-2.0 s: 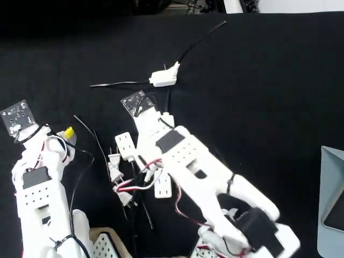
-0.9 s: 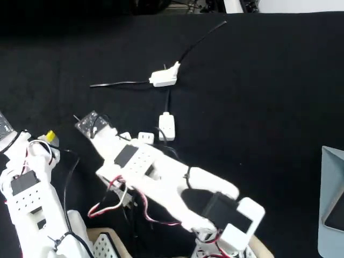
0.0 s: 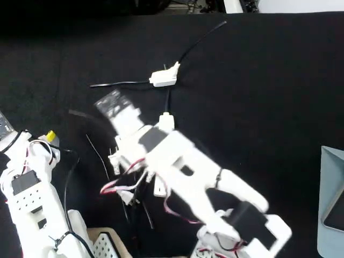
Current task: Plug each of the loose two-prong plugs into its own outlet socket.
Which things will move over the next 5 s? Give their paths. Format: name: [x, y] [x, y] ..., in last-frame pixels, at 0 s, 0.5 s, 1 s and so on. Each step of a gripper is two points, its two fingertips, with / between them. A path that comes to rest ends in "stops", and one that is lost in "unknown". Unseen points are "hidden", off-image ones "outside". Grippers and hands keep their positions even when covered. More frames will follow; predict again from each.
white two-prong plug with black cord: [126, 153] [171, 152] [206, 151] [205, 150] [205, 152] [203, 158] [203, 158] [187, 139] [163, 134] [173, 154] [178, 165]
left gripper: [52, 131]/[30, 138] [53, 130]/[30, 137] [54, 130]/[31, 137] [54, 130]/[31, 137] [54, 130]/[31, 137] [54, 130]/[31, 137] [54, 130]/[31, 137] [70, 126]/[45, 129] [98, 110]/[70, 113] [105, 112]/[78, 113] [100, 114]/[73, 115]
right gripper: [125, 159]/[133, 153] [169, 158]/[178, 154] [205, 157]/[213, 154] [204, 156]/[213, 153] [202, 158]/[214, 154] [199, 163]/[212, 159] [200, 163]/[210, 159] [184, 145]/[193, 142] [160, 132]/[169, 131] [170, 155]/[179, 153] [174, 168]/[183, 166]

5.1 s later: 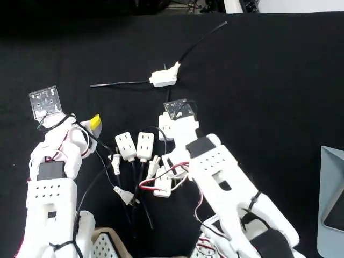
white two-prong plug with black cord: [178, 167] [180, 171] [180, 172] [179, 172] [178, 173] [173, 174] [171, 175] [180, 168] [186, 165] [185, 166] [184, 163]
white outlet socket with black cord: [163, 181] [163, 181] [163, 181] [163, 181] [163, 181] [157, 184] stops
right gripper: [174, 169]/[183, 168] [175, 172]/[185, 170] [175, 172]/[185, 171] [174, 172]/[185, 171] [173, 173]/[185, 171] [167, 175]/[181, 172] [166, 175]/[178, 172] [176, 169]/[186, 166] [182, 167]/[192, 164] [181, 169]/[191, 164] [180, 166]/[189, 162]

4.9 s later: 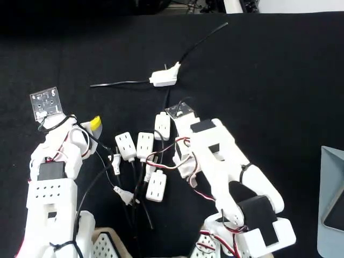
white two-prong plug with black cord: [184, 166] [183, 150] [164, 137] [144, 138] [143, 143] [155, 138] [163, 133] stops
white two-prong plug with black cord: [115, 163] [115, 163] [115, 163] [115, 163] [115, 163] [115, 163] [115, 163] [115, 163] [105, 168] [99, 167] hidden
white two-prong plug with black cord: [124, 195] [124, 195] [124, 195] [124, 195] [124, 195] [124, 195] [124, 195] [124, 195] [117, 196] [109, 196] [106, 196]
white outlet socket with black cord: [126, 147] [126, 147] [126, 147] [126, 147] [126, 147] [126, 147] [126, 147] [126, 147] [116, 151] [112, 148] [111, 146]
left gripper: [99, 116]/[72, 117] [99, 115]/[72, 116] [111, 112]/[83, 113] [130, 113]/[102, 112] [142, 121]/[112, 116] [135, 128]/[103, 124] [130, 139]/[102, 137] [134, 131]/[102, 144] [127, 132]/[105, 139] [128, 140]/[103, 137] [127, 145]/[103, 136]
right gripper: [181, 169]/[190, 164] [179, 155]/[188, 150] [160, 144]/[170, 140] [141, 146]/[150, 141] [137, 150]/[146, 144] [151, 141]/[159, 137] [160, 134]/[169, 132] stops

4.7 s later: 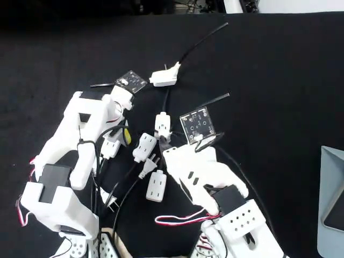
white two-prong plug with black cord: [162, 134] [162, 135] [162, 135] [160, 136] [148, 134] [129, 124] [122, 129] [117, 131] [119, 129] [120, 130] [133, 110]
white two-prong plug with black cord: [96, 166] hidden hidden hidden [90, 162] [90, 162] [90, 162] [90, 162] [90, 162] [90, 162] [94, 146]
white outlet socket with black cord: [111, 147] [112, 145] [113, 143] [115, 141] [117, 140] [117, 140] [117, 140] [117, 140] [117, 140] [117, 140] [127, 119]
left gripper: [128, 143]/[102, 135] [126, 146]/[104, 137] [124, 148]/[105, 138] [113, 142]/[93, 136] [95, 134]/[72, 134] [81, 131]/[58, 133] stops
right gripper: [161, 136]/[169, 134] [161, 136]/[169, 134] [161, 136]/[169, 134] [158, 139]/[166, 136] [145, 136]/[153, 133] [125, 127]/[134, 126] [119, 131]/[127, 130] [114, 132]/[123, 133] [117, 131]/[125, 131] [117, 131]/[125, 132] [130, 113]/[138, 112]

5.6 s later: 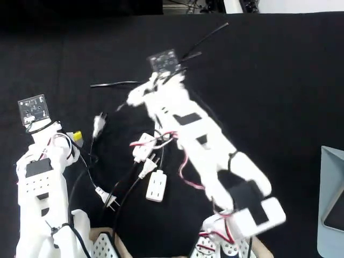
white two-prong plug with black cord: [149, 86] [159, 87] [163, 89] [161, 90] [152, 83] [139, 70] [130, 67] stops
white two-prong plug with black cord: [98, 126] [98, 117] stops
white outlet socket with black cord: [139, 95] [151, 92] [152, 95] [152, 96] [147, 91] [138, 83] [132, 79] stops
white outlet socket with black cord: [162, 126] [162, 126] [162, 126] [162, 126] [164, 113] [167, 92] [184, 116] [177, 156] [175, 164] stops
white socket with inserted plug: [165, 76] [165, 76] [166, 76] [166, 76] [165, 72] [164, 67] stops
left gripper: [80, 132]/[57, 133] [80, 132]/[57, 134] [81, 133]/[58, 135] [81, 133]/[58, 135] [81, 133]/[58, 135] [81, 133]/[58, 135] [81, 133]/[58, 135] [78, 134]/[55, 136] [62, 137]/[39, 141] [42, 140]/[20, 147] [34, 142]/[13, 149]
right gripper: [145, 90]/[153, 88] [155, 88]/[165, 89] [158, 101]/[175, 97] [153, 123]/[171, 120] [155, 115]/[173, 113] [157, 95]/[176, 92] [174, 119]/[193, 117] [167, 146]/[189, 143] [142, 167]/[162, 160] [114, 187]/[130, 176] [102, 200]/[114, 189]

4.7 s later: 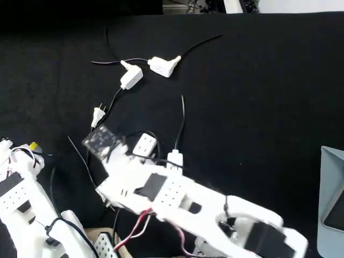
white two-prong plug with black cord: [105, 196] [105, 196] [105, 193] [120, 168] [160, 128] [205, 114] [228, 113] [217, 151] [215, 163] stops
white outlet socket with black cord: [144, 148] [144, 148] [144, 148] [146, 147] [156, 141] [172, 135] [180, 134] stops
right gripper: [103, 196]/[117, 182] [102, 200]/[113, 191] [102, 198]/[110, 191] [116, 173]/[125, 167] [155, 131]/[165, 129] [199, 115]/[210, 116] [222, 112]/[232, 115] [213, 150]/[223, 152] [210, 162]/[220, 163] stops

